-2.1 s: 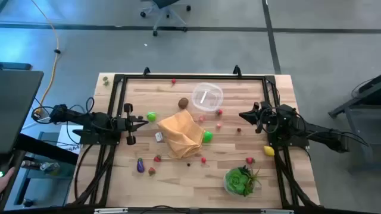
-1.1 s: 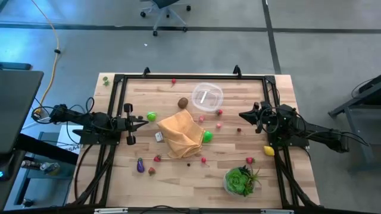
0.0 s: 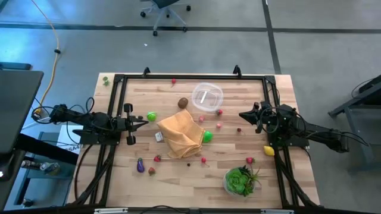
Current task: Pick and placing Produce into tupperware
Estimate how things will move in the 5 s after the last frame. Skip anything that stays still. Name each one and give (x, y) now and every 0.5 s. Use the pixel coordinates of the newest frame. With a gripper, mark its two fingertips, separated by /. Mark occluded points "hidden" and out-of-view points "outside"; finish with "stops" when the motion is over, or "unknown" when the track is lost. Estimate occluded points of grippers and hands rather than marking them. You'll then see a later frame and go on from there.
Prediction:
robot's left gripper: (149, 123)/(149, 123) (149, 123)/(149, 123) (149, 123)/(149, 123) (149, 122)/(149, 122) (149, 122)/(149, 122) (140, 119)/(140, 119) (155, 127)/(155, 127) (167, 138)/(167, 138) (175, 134)/(173, 136) (180, 134)/(174, 140) (182, 132)/(176, 141)
robot's right gripper: (239, 115)/(239, 115) (239, 115)/(239, 115) (239, 115)/(239, 115) (239, 114)/(239, 114) (241, 110)/(241, 110) (247, 112)/(247, 112) (247, 106)/(247, 106) (235, 113)/(235, 113) (234, 114)/(234, 114) (236, 116)/(236, 115) (236, 118)/(237, 116)

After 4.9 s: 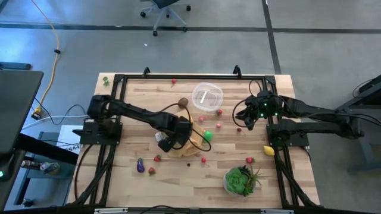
orange cloth: (181, 134) (181, 129) (177, 121) (177, 119) (174, 116) (161, 101) (148, 86) (140, 87) (142, 92) stops
brown kiwi: (183, 103) (182, 103) (180, 96) stops
robot's left gripper: (182, 133)/(176, 141) (179, 130)/(175, 138) (171, 124)/(169, 128) (170, 124)/(170, 124) (169, 115)/(169, 115) (158, 94)/(158, 94) (142, 76)/(142, 76) (139, 79)/(139, 79) (142, 86)/(142, 86) (141, 85)/(142, 88) (138, 78)/(141, 85)

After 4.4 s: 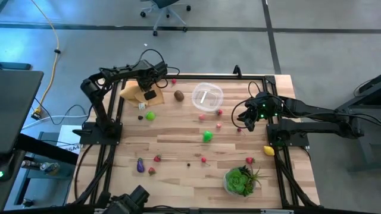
clear plastic container: (207, 97) (207, 97) (207, 97) (207, 97) (207, 97) (206, 99) (201, 104) (194, 111) (188, 121) (187, 128) (187, 129)
small pink strawberry: (201, 117) (201, 117) (201, 117) (201, 117) (201, 117) (201, 118) (199, 120) (198, 125) hidden hidden hidden
robot's left gripper: (141, 85)/(142, 87) (138, 81)/(141, 88) (166, 77)/(167, 84) (195, 88)/(194, 90) (200, 98)/(200, 99) (200, 101)/(199, 102) (191, 109)/(191, 109) (187, 119)/(187, 120) (185, 133)/(185, 134) (185, 139)/(185, 140) (186, 135)/(186, 135)

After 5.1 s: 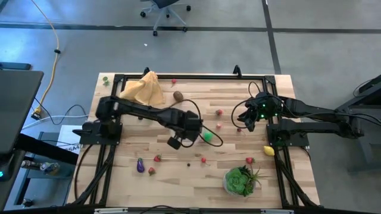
robot's left gripper: (186, 132)/(186, 133) (178, 111)/(178, 111) (162, 103)/(162, 104) (156, 111)/(155, 112) stops
robot's right gripper: (238, 120)/(239, 117) (238, 120)/(239, 118) (238, 120)/(239, 118) (237, 119)/(238, 117) (237, 119)/(238, 117) (237, 119)/(238, 116) (237, 117)/(238, 115) (242, 120)/(245, 117) (240, 128)/(244, 123) (238, 132)/(242, 127) (238, 134)/(241, 128)

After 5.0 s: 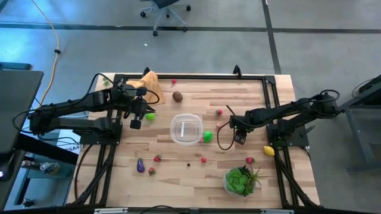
robot's right gripper: (238, 134)/(241, 128) (238, 134)/(240, 130) (234, 130)/(235, 128) (216, 118)/(216, 115) (195, 124)/(195, 121) (188, 132)/(188, 129) (189, 132)/(188, 129) (192, 132)/(192, 126) (212, 120)/(213, 114) (246, 133)/(249, 128) (268, 147)/(272, 144)

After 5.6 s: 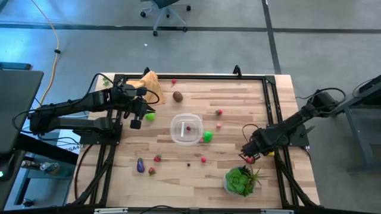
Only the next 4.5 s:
red strawberry: (250, 160) (250, 160) (250, 160) (250, 160) hidden hidden hidden (247, 150) stops
robot's right gripper: (270, 151)/(272, 149) (274, 151)/(274, 151) (275, 153)/(275, 153) (271, 153)/(271, 153) (265, 146)/(265, 146) (256, 137)/(256, 137) (253, 133)/(253, 133) (260, 131)/(260, 131) (260, 139)/(260, 139) (255, 130)/(255, 130)

